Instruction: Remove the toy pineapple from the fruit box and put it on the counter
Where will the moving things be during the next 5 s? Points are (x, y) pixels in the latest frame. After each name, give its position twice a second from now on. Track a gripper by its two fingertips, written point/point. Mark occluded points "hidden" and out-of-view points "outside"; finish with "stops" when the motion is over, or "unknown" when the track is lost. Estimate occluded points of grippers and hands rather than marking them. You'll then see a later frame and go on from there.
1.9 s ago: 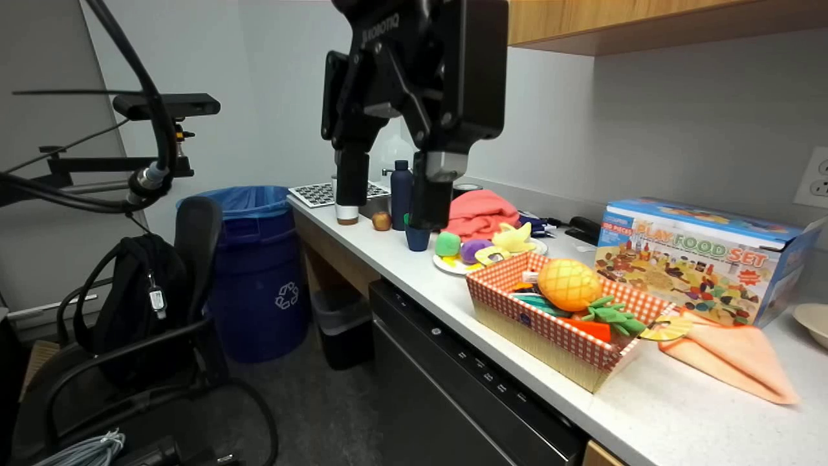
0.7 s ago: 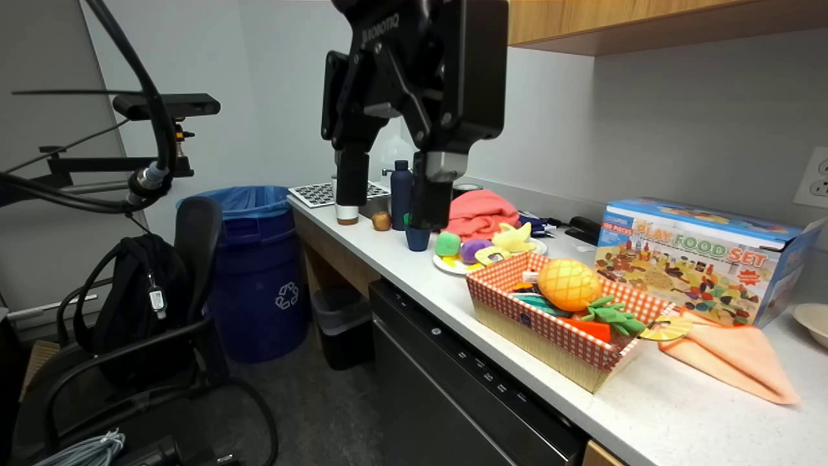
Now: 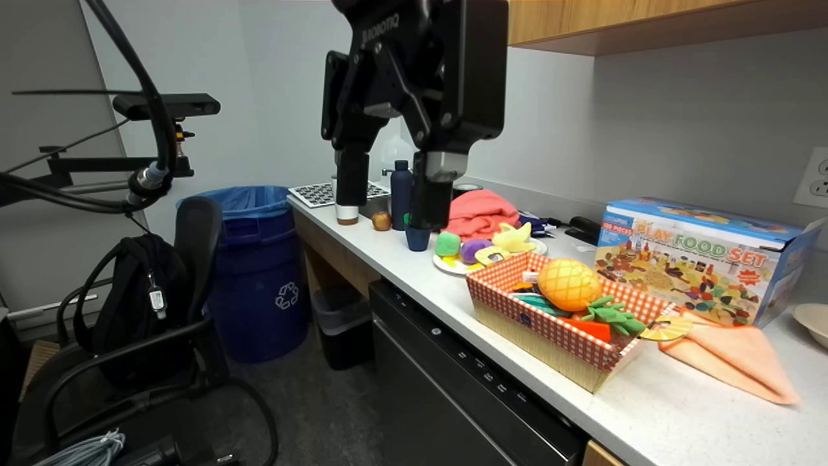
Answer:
gripper: (424, 227)/(353, 206) (424, 227)/(353, 206) (424, 227)/(353, 206) (424, 227)/(353, 206) (424, 227)/(353, 206) (424, 227)/(353, 206) (424, 227)/(353, 206) (421, 232)/(352, 209) (440, 264)/(378, 234) (490, 319)/(431, 284) (545, 269)/(478, 245)

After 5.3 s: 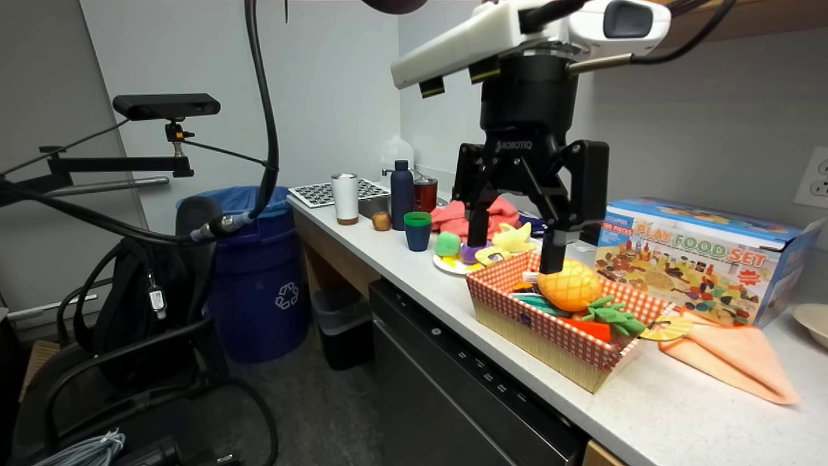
gripper: (546, 271)/(479, 246) (535, 269)/(474, 245) (555, 243)/(498, 226) (585, 245)/(535, 226) (589, 262)/(548, 241) (589, 269)/(551, 248) stops

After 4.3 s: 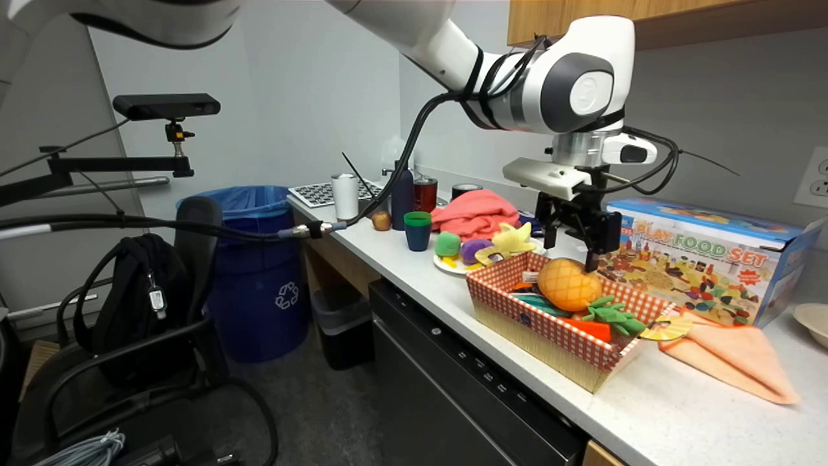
plush toy pineapple: (581, 294) (581, 294) (581, 294) (581, 294) (581, 295) (579, 297) (567, 291) (581, 273) (595, 256) (649, 265) (731, 291)
gripper: (589, 269)/(551, 248) (589, 269)/(551, 248) (589, 269)/(551, 248) (589, 269)/(551, 248) (591, 276)/(553, 254) (574, 289)/(555, 277) (556, 279)/(549, 276) (556, 276)/(548, 273) (570, 253)/(561, 250) (629, 215)/(618, 212) (742, 245)/(727, 240)

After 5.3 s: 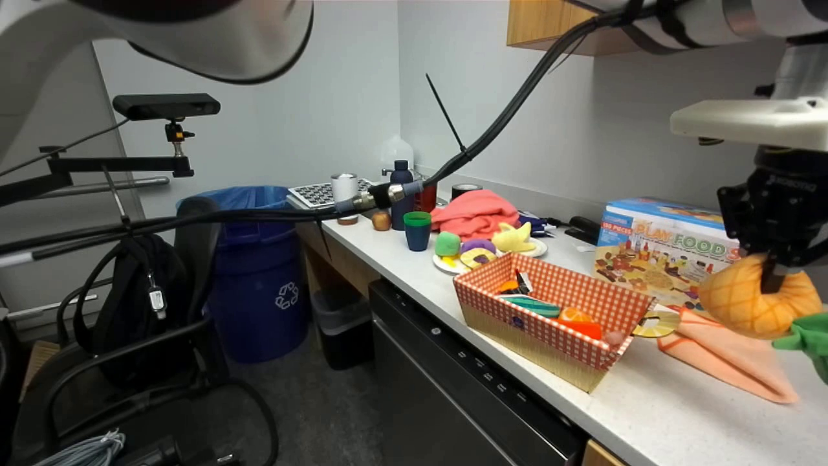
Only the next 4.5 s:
plush toy pineapple: (775, 306) (752, 370) (765, 390) (773, 386) (772, 416) stops
gripper: (763, 290)/(749, 283) (739, 357)/(730, 348) (754, 370)/(745, 362) (771, 364)/(753, 349) outside/(791, 343) outside/(800, 322) outside/(820, 289) outside/(825, 268) stops

